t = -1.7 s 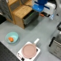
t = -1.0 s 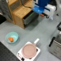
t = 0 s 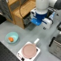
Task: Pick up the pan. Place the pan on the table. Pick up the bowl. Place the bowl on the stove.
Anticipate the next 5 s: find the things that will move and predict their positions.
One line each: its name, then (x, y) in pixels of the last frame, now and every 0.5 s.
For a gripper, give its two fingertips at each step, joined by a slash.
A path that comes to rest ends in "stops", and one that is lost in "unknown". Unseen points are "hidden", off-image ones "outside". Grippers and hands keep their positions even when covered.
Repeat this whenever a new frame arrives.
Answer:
pink pan with white handle: (30, 50) (30, 50) (30, 50) (30, 50) (30, 50) (30, 50) (30, 50) (30, 50) (30, 50) (30, 50) (30, 49)
gripper: (37, 24)/(44, 28) (37, 27)/(44, 32) (38, 31)/(44, 36) (36, 33)/(42, 39) (35, 34)/(41, 40) (34, 37)/(40, 43) (33, 39)/(39, 44) (33, 39)/(39, 44) (33, 39)/(39, 44) (35, 41)/(37, 42) (35, 40)/(37, 41)

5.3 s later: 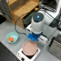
pink pan with white handle: (30, 47) (32, 42) (33, 37) (35, 34) (37, 33) (38, 34) (38, 36) (37, 37) stops
gripper: (36, 38)/(37, 39) (36, 32)/(38, 33) (37, 27)/(38, 28) (39, 25)/(40, 25) (41, 24)/(43, 25) (42, 26)/(43, 27) (41, 29)/(43, 30) (41, 29)/(42, 30) (39, 29)/(43, 31) (38, 28)/(44, 32) (38, 27)/(44, 31)

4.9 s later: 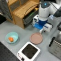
gripper: (38, 27)/(44, 31) (37, 26)/(44, 30) (35, 25)/(41, 28) (30, 24)/(36, 28) (26, 24)/(32, 28) (24, 25)/(30, 30) (19, 25)/(25, 29) (15, 26)/(22, 30) (11, 27)/(18, 30) (7, 28)/(14, 31) (5, 30)/(12, 33)

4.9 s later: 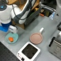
light teal bowl: (12, 38) (12, 38) (12, 38) (12, 38) (12, 38) (13, 37) (13, 37) (15, 37) (16, 37) (18, 38) (21, 41)
orange toy carrot: (11, 39) (11, 39) (11, 39) (11, 39) (11, 39) (12, 39) (16, 37) (18, 37) (19, 37) (21, 37) (25, 41)
gripper: (6, 29)/(12, 32) (5, 31)/(11, 34) (5, 32)/(12, 35) (6, 33)/(13, 36) (7, 33)/(13, 36) (9, 34)/(11, 35) (10, 35)/(10, 35) (11, 34)/(11, 34) (12, 34)/(12, 34) (15, 33)/(15, 34) (18, 37)/(18, 37)

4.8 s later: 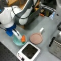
light teal bowl: (20, 39) (24, 44) (27, 48) (29, 50) (30, 51) (29, 50) (29, 50) stops
orange toy carrot: (23, 39) (27, 44) (31, 48) (33, 50) (34, 51) (33, 50) (33, 50) stops
gripper: (17, 35)/(17, 36) (20, 38)/(20, 39) (25, 43)/(25, 43) (28, 45)/(28, 46) (28, 45)/(28, 45) (27, 44)/(27, 44) (25, 41)/(28, 46) (23, 39)/(27, 45) (23, 37)/(28, 43) (25, 37)/(29, 43) (29, 34)/(35, 40)

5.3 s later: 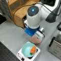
pink pan with white handle: (37, 37) (37, 37) (37, 37) (37, 37) (37, 37) (37, 37) (37, 37) (37, 37) (37, 37) (36, 36) (36, 35)
gripper: (32, 31)/(38, 37) (36, 27)/(42, 32) (39, 25)/(45, 29) (38, 25)/(44, 29) (37, 28)/(43, 31) (38, 29)/(44, 33) (38, 29)/(44, 33) (39, 30)/(42, 32) (41, 31)/(42, 32) (41, 29)/(42, 30) (39, 28)/(41, 29)

